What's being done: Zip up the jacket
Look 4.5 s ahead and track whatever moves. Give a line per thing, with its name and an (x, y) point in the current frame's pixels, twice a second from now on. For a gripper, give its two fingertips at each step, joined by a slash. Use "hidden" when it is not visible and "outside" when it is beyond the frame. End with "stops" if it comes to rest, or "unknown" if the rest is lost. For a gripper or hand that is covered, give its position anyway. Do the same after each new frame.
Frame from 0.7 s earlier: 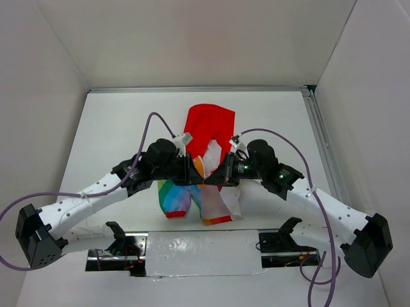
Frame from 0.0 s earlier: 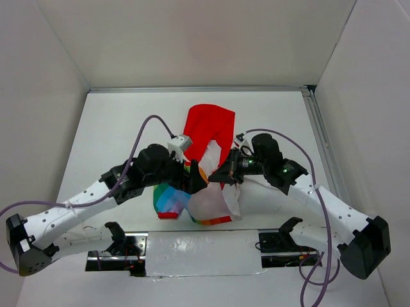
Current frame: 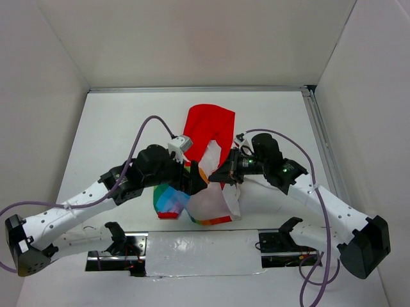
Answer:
rainbow and white jacket with red hood: (208, 168) (208, 168) (208, 168) (208, 168) (208, 168) (209, 168) (212, 167) (212, 153) (213, 157) (213, 157)
robot's left gripper: (191, 175)/(207, 184) (200, 174)/(213, 191) (201, 166)/(213, 181) (204, 170)/(212, 180) (207, 172)/(207, 172) (212, 176)/(212, 176) (212, 180)/(212, 180) (202, 191)/(213, 209) (183, 193)/(202, 202) (153, 171)/(172, 166)
robot's right gripper: (209, 178)/(209, 178) (211, 174)/(211, 174) (209, 172)/(209, 172) (208, 170)/(208, 170) (208, 169)/(208, 169) (211, 163)/(211, 163) (218, 120)/(218, 120) (220, 78)/(227, 86) (243, 90)/(258, 102) (274, 133)/(288, 148)

